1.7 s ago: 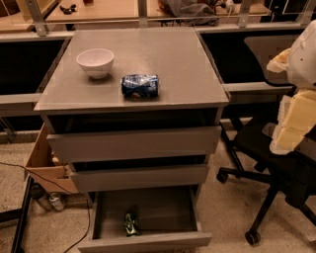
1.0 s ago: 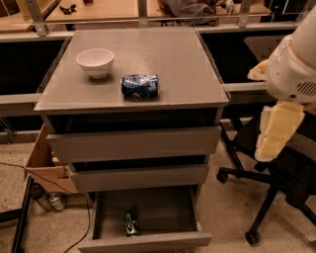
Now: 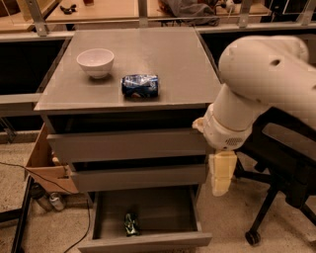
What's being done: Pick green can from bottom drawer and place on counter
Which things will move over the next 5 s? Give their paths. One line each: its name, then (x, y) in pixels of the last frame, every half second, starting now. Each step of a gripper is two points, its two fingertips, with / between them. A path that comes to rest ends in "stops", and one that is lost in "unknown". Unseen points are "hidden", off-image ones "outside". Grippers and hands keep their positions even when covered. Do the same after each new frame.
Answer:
robot gripper: (193, 125)/(217, 194) (181, 148)/(205, 215) (173, 161)/(197, 224) (167, 169)/(190, 229) (161, 176)/(186, 231) (156, 181)/(183, 232) (151, 186)/(180, 234) (140, 198)/(174, 236) (135, 202)/(169, 235) (132, 203)/(167, 231) (130, 202)/(164, 230)

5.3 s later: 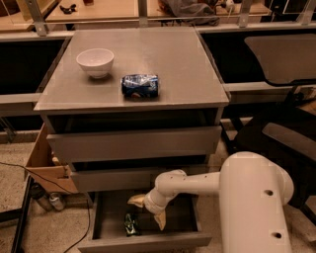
robot gripper: (128, 202)/(162, 230) (121, 201)/(156, 226) (115, 200)/(150, 222) (108, 201)/(143, 220) (105, 204)/(140, 221) (104, 209)/(139, 225) (106, 212)/(140, 228) (110, 215)/(143, 230) (113, 219)/(143, 232) (122, 216)/(136, 225) (132, 212)/(137, 220)

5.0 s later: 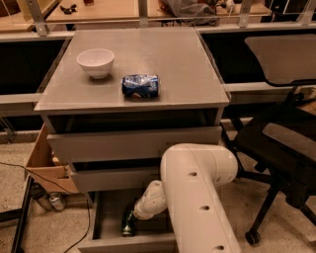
green can: (129, 224) (130, 223) (129, 223) (130, 224) (130, 224) (130, 224) (129, 224) (128, 224) (124, 224) (120, 220) (119, 219)
robot gripper: (132, 212)/(137, 220) (135, 215)/(140, 221) (134, 217)/(139, 224) (127, 216)/(139, 226) (118, 212)/(144, 228) (110, 208)/(146, 229) (105, 210)/(140, 229) (103, 210)/(137, 229) (106, 213)/(130, 228) (111, 215)/(125, 225) (113, 214)/(123, 222)

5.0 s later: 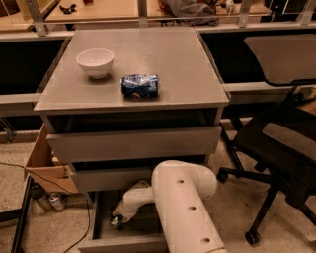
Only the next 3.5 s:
robot gripper: (113, 214)/(123, 222) (115, 213)/(123, 220) (119, 212)/(124, 219) (119, 212)/(125, 219) (118, 211)/(124, 220) (117, 217)/(124, 225) (115, 220)/(125, 229) (111, 224)/(132, 235)

